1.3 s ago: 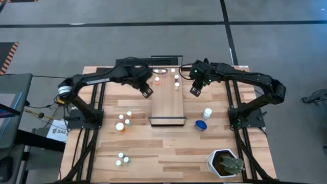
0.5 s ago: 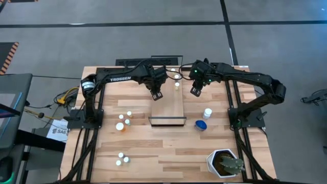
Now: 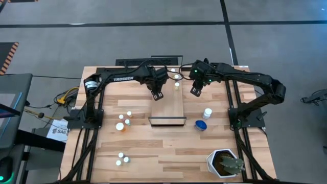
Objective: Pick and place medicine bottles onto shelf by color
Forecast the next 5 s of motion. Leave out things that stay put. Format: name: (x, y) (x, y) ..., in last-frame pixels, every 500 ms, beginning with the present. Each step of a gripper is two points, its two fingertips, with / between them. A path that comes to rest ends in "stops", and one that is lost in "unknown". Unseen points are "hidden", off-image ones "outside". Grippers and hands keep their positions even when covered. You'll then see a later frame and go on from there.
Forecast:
jar with blue lid: (201, 126) (201, 126) (201, 126) (201, 126) (201, 126) (201, 126) hidden hidden hidden hidden (194, 112)
robot's left gripper: (155, 88)/(156, 91) (154, 84)/(155, 87) (154, 85)/(156, 89) (156, 83)/(159, 89) (165, 90)/(166, 97) (153, 91)/(154, 99) (149, 103)/(151, 111) (148, 109)/(150, 117) (148, 109)/(150, 117) (148, 105)/(149, 114) (141, 96)/(143, 104)
robot's right gripper: (192, 86)/(195, 82) (193, 86)/(195, 82) (193, 86)/(195, 82) (195, 85)/(197, 81) (202, 97)/(204, 93) (202, 112)/(206, 109) (202, 126)/(207, 119) (200, 126)/(205, 119) (200, 129)/(205, 122) (201, 127)/(204, 123) (199, 118)/(202, 113)

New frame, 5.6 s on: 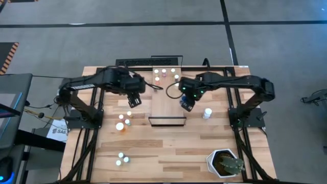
jar with blue lid: (184, 102) (174, 98) hidden hidden hidden hidden hidden hidden hidden hidden hidden
robot's right gripper: (187, 104)/(190, 99) (177, 101)/(179, 95) (174, 97)/(173, 91) (172, 95)/(167, 90) (170, 90)/(166, 86) (171, 87)/(167, 83) (170, 87)/(166, 83) (169, 87)/(166, 82) (171, 88)/(168, 83) (172, 89)/(168, 82) (169, 85)/(166, 77)

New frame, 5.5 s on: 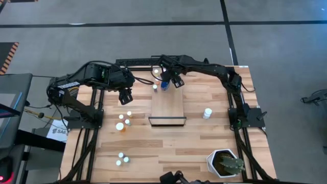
robot's left gripper: (128, 81)/(131, 89) (128, 81)/(131, 89) (128, 81)/(131, 89) (128, 82)/(131, 90) (128, 82)/(131, 90) (128, 82)/(131, 90) (128, 82)/(131, 90) (128, 82)/(132, 90) (128, 82)/(133, 89) (128, 77)/(133, 84) (128, 74)/(133, 81)
robot's right gripper: (172, 80)/(169, 72) (171, 82)/(169, 74) (163, 102)/(160, 94) (164, 99)/(162, 91) (165, 93)/(163, 86) (166, 91)/(165, 84) (178, 103)/(174, 96) (207, 138)/(198, 135) (213, 146)/(206, 142) (205, 111)/(205, 104) (205, 109)/(210, 104)

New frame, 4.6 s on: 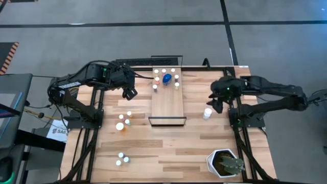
robot's right gripper: (206, 105)/(208, 98) (205, 109)/(210, 104) (205, 112)/(210, 107) (206, 113)/(210, 107) (208, 114)/(211, 109) (201, 109)/(204, 105) (190, 101)/(192, 96) (181, 99)/(182, 94) (177, 97)/(178, 92) (174, 97)/(176, 92) (173, 95)/(175, 88)

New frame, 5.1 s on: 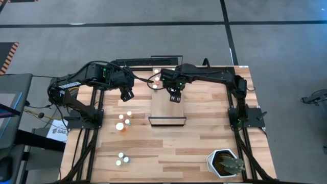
robot's left gripper: (127, 76)/(131, 84) (124, 87)/(128, 94) (126, 102)/(129, 107) (126, 105)/(130, 111) (128, 108)/(132, 113) (127, 109)/(132, 113) (127, 111)/(132, 115) (129, 112)/(132, 115) (137, 104)/(139, 106) (147, 92)/(150, 95) (153, 92)/(155, 95)
robot's right gripper: (174, 95)/(176, 87) (184, 99)/(185, 91) (194, 109)/(197, 102) (193, 115)/(196, 107) stops

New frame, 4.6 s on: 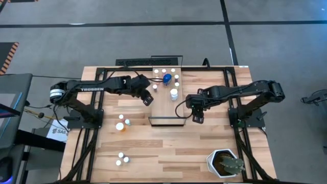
robot's left gripper: (149, 92)/(151, 94) (153, 93)/(154, 96) (156, 94)/(158, 96) (153, 94)/(155, 97) (154, 95)/(155, 97) (155, 94)/(157, 97) (158, 91)/(160, 96) (152, 91)/(154, 97) (133, 90)/(137, 95) (122, 92)/(127, 95) (125, 98)/(130, 101)
robot's right gripper: (193, 113)/(195, 105) (192, 114)/(194, 106) (194, 108)/(196, 101) (194, 103)/(196, 95) (194, 103)/(196, 95) (197, 101)/(199, 94) (198, 101)/(200, 93) (197, 102)/(200, 95) (199, 106)/(200, 98) (202, 108)/(202, 100) (202, 110)/(203, 102)

